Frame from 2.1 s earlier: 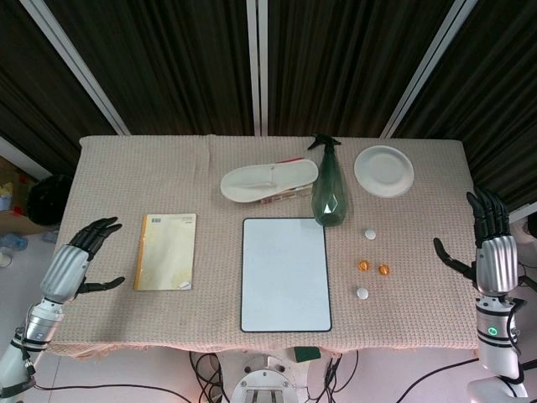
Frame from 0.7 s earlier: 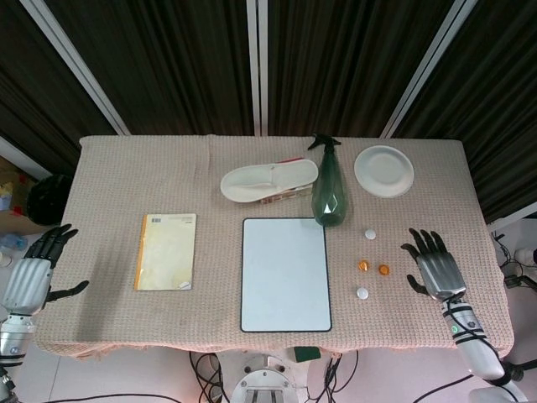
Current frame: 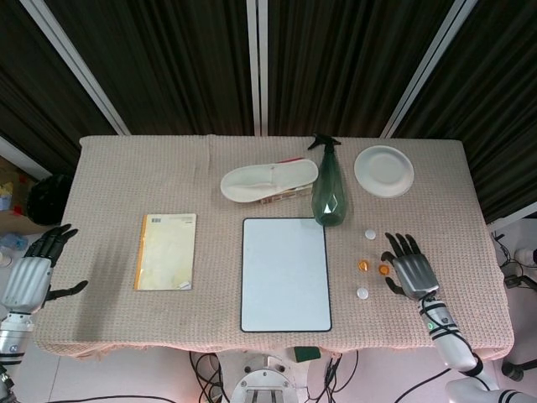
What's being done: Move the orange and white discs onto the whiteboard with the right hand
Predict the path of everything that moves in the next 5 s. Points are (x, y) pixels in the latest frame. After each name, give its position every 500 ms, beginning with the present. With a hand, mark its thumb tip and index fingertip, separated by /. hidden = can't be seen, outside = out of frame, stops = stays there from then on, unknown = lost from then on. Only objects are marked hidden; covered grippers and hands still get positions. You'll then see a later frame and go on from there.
orange disc: (383, 269) (382, 269) (366, 263) (301, 263) (278, 267) stops
orange disc: (363, 265) (363, 265) (363, 265) (363, 265) (363, 265) (363, 265) hidden (363, 265) (363, 265) (354, 264) (326, 263)
left robot hand: (87, 282)/(78, 230) (87, 283)/(78, 231) (86, 281)/(76, 229) (81, 281)/(70, 229) (78, 281)/(66, 229) (78, 281)/(66, 228) (82, 281)/(72, 229) stops
right robot hand: (387, 278)/(382, 259) (382, 276)/(380, 262) (366, 269)/(362, 256) (303, 270)/(294, 256) (283, 275)/(266, 256) (299, 275)/(278, 249) (339, 273)/(323, 247) (372, 273)/(364, 254) (367, 272)/(361, 258) (356, 271)/(350, 258) (329, 270)/(321, 258)

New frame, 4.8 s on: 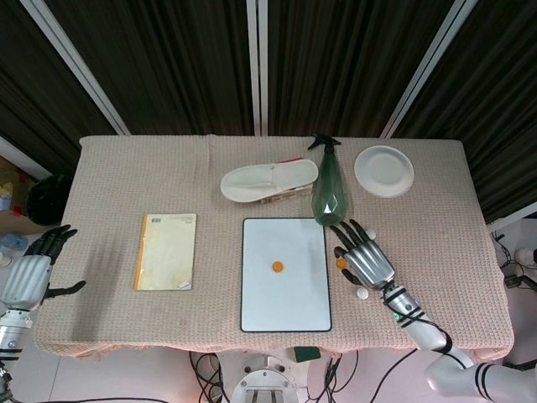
orange disc: (341, 263) (304, 264) (297, 266) (292, 266) stops
right robot hand: (343, 269)/(336, 257) (307, 271)/(298, 259) (301, 272)/(292, 260) (296, 272)/(286, 260) (294, 273)/(283, 260) (293, 272)/(282, 260) (293, 273)/(282, 261) (294, 274)/(279, 257) (295, 278)/(272, 250) (351, 290)/(332, 260) (375, 302)/(363, 276)

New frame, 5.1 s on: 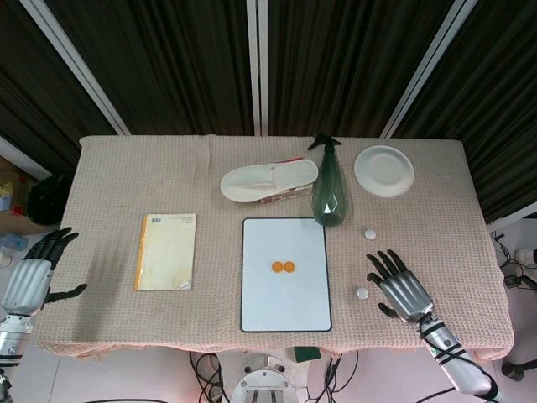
white disc: (362, 293) (362, 293) (362, 293) (362, 292) (333, 287) (288, 288) (280, 287) stops
left robot hand: (86, 285)/(78, 233) (81, 285)/(71, 233) (81, 285)/(71, 233) (82, 285)/(73, 233) (81, 285)/(72, 233) (77, 285)/(67, 233) (76, 285)/(66, 233) (76, 285)/(66, 233) (80, 285)/(70, 233) stops
right robot hand: (379, 304)/(368, 280) (370, 301)/(362, 284) (365, 300)/(357, 285) (366, 298)/(360, 285) (336, 293)/(329, 280) (292, 294)/(281, 282) (286, 294)/(269, 278) (296, 285)/(276, 265) (336, 259)/(323, 238) (374, 240)/(367, 220) (372, 241)/(367, 222)

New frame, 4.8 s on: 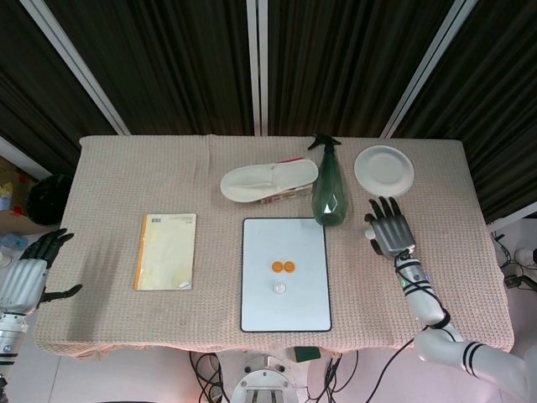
white disc: (370, 234) (370, 234) (370, 235) (370, 234) (345, 250) (310, 280) (296, 287) (292, 288) stops
right robot hand: (372, 240)/(366, 221) (372, 242)/(368, 225) (371, 242)/(368, 228) (369, 240)/(367, 227) (346, 257)/(340, 244) (312, 286)/(304, 274) (298, 294)/(289, 282) (295, 294)/(285, 282) stops

